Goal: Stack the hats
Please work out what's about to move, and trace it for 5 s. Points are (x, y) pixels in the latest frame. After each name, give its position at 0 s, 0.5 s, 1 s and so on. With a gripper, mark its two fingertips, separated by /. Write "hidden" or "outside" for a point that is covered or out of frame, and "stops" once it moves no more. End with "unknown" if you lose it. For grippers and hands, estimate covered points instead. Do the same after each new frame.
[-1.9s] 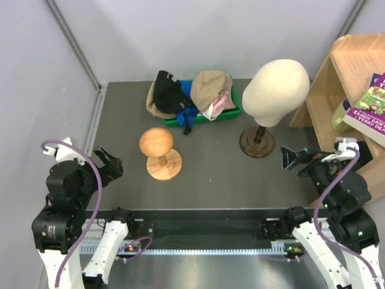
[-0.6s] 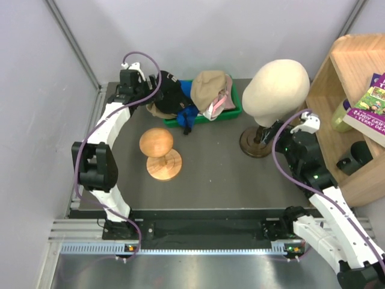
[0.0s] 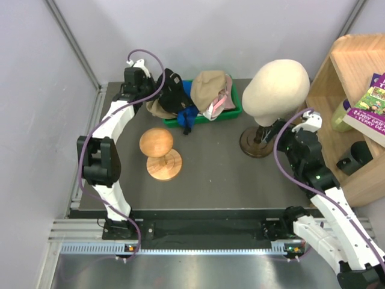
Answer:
black cap: (172, 93) (177, 80) (182, 97) (185, 136) (182, 138) (188, 137) (193, 140) (196, 140) (198, 135) (171, 128) (159, 133)
robot's left gripper: (162, 92)/(162, 92) (165, 71)/(165, 71) (162, 75)/(162, 75) (173, 116)/(173, 116) (175, 115)/(175, 115) (177, 114)/(177, 114) (181, 118)/(181, 118) (179, 121)/(183, 126) (117, 109)/(144, 110) (84, 112)/(109, 101) (73, 102)/(97, 86)
robot's right gripper: (265, 128)/(285, 134) (267, 127)/(288, 133) (253, 113)/(265, 120) (225, 124)/(223, 138) (218, 135)/(215, 154) (224, 139)/(220, 159) (224, 138)/(220, 158) (217, 145)/(217, 145) (242, 133)/(242, 133) (204, 115)/(204, 115) (168, 123)/(168, 123)

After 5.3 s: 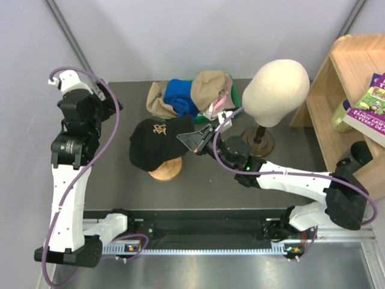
black cap: (159, 142) (166, 144) (166, 145) (162, 151) stops
tan cap with logo: (208, 89) (208, 89) (208, 89) (208, 89) (208, 89) (208, 89) (208, 89) (208, 84) (208, 77) (205, 67) (209, 58)
robot's left gripper: (90, 109)/(113, 96) (109, 117)/(131, 108) (131, 138)/(149, 130) (133, 138)/(151, 131) (138, 106)/(157, 100) (174, 86)/(190, 84) (191, 84)/(200, 82) (198, 80)/(198, 80) (194, 71)/(194, 71) (190, 59)/(190, 59) (194, 48)/(194, 48)
robot's right gripper: (179, 135)/(179, 135) (187, 139)/(187, 139) (189, 142)/(192, 143) (190, 150)/(204, 152) (209, 137)/(227, 139) (233, 121)/(250, 129) (235, 116)/(251, 124) (232, 117)/(248, 126) (234, 116)/(250, 125) (234, 115)/(251, 124) (240, 112)/(256, 120)

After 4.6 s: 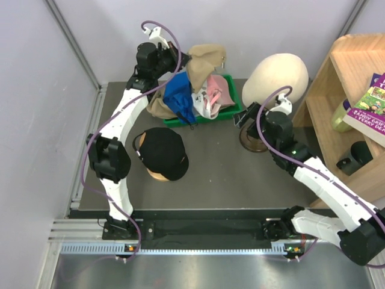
tan cap with logo: (205, 64) (211, 55) (207, 84) (206, 128) (214, 147) (217, 156) (222, 147) (196, 136) (159, 136) (153, 136) (159, 140)
robot's left gripper: (190, 57)/(190, 57) (194, 46)/(194, 46) (187, 65)/(187, 65) (182, 118)/(182, 118) (201, 133)/(201, 133) (200, 139)/(200, 141) (145, 113)/(168, 122) (108, 78)/(138, 73) (92, 78)/(123, 70) (116, 91)/(144, 87) (122, 127)/(147, 122)
robot's right gripper: (235, 115)/(251, 123) (242, 111)/(258, 119) (246, 120)/(255, 128) (245, 128)/(241, 144) (233, 129)/(228, 147) (230, 139)/(230, 139) (245, 129)/(245, 129) (201, 118)/(201, 118) (153, 118)/(153, 118) (168, 115)/(168, 115) (173, 123)/(173, 123)

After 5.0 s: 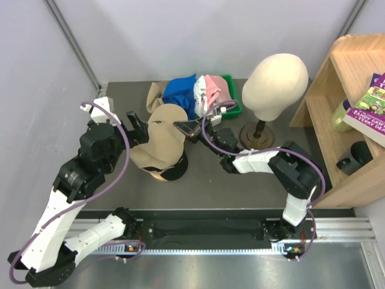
black cap: (162, 153) (167, 158) (165, 160) stops
tan cap with logo: (159, 140) (164, 144) (168, 146) stops
blue cap: (180, 99) (180, 99) (180, 99) (180, 99) (180, 99) (180, 99) (181, 99) (181, 100) (182, 101) (184, 99) (186, 91)
robot's left gripper: (122, 129)/(147, 124) (130, 140)/(154, 136) (140, 145)/(162, 142) (141, 144)/(163, 141) (139, 111)/(164, 110) (177, 93)/(196, 93) (178, 90)/(193, 88) (184, 90)/(196, 88) (190, 96)/(196, 95) (192, 94)/(195, 94) (191, 85)/(191, 85)
robot's right gripper: (174, 123)/(174, 123) (178, 126)/(178, 126) (187, 134)/(188, 135) (193, 136)/(202, 145) (218, 124)/(230, 132) (244, 106)/(256, 116) (247, 101)/(258, 113) (244, 101)/(255, 112) (247, 102)/(257, 114) (252, 102)/(262, 113) (254, 103)/(264, 114)

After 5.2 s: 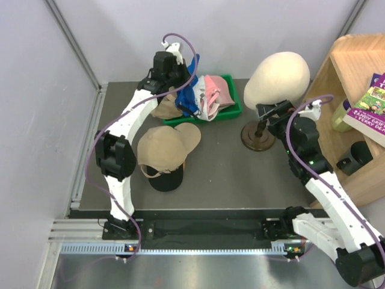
blue cap: (188, 88) (198, 68) (191, 123) (185, 161) (185, 162) (190, 154) (183, 148) (160, 146) (167, 151) (174, 150) (177, 151)
robot's left gripper: (192, 79)/(192, 79) (197, 59)/(197, 59) (187, 117)/(187, 117) (181, 154)/(181, 154) (182, 155)/(182, 155) (125, 108)/(149, 107) (68, 104)/(96, 92) (72, 99)/(102, 88) (91, 106)/(120, 99) (114, 126)/(139, 120) (116, 127)/(140, 120)
robot's right gripper: (259, 105)/(270, 116) (279, 108)/(296, 116) (249, 120)/(264, 111) (235, 139)/(239, 122) (210, 150)/(210, 150) (221, 148)/(221, 148) (188, 136)/(188, 136) (168, 132)/(168, 132) (191, 138)/(191, 138) (200, 142)/(200, 142) (203, 144)/(210, 152)

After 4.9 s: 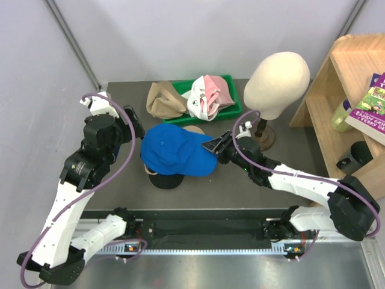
pink cap: (218, 93) (218, 93) (218, 93) (218, 93) (217, 93) (205, 89) (203, 90) (203, 91) (203, 91) (204, 87) (199, 85)
robot's left gripper: (115, 127)/(139, 120) (124, 115)/(148, 109) (159, 93)/(179, 90) (177, 94)/(193, 91) (189, 90)/(189, 90) (179, 79)/(179, 79) (181, 75)/(198, 75) (190, 82)/(208, 88) (196, 92)/(198, 93) (201, 79)/(201, 79) (205, 58)/(205, 58)
robot's right gripper: (202, 144)/(207, 149) (216, 141)/(231, 150) (250, 125)/(264, 136) (253, 117)/(266, 129) (249, 109)/(261, 122) (248, 109)/(260, 121) (248, 109)/(260, 121) (248, 110)/(260, 122) (250, 111)/(262, 123) (253, 110)/(265, 123) (260, 114)/(271, 127)

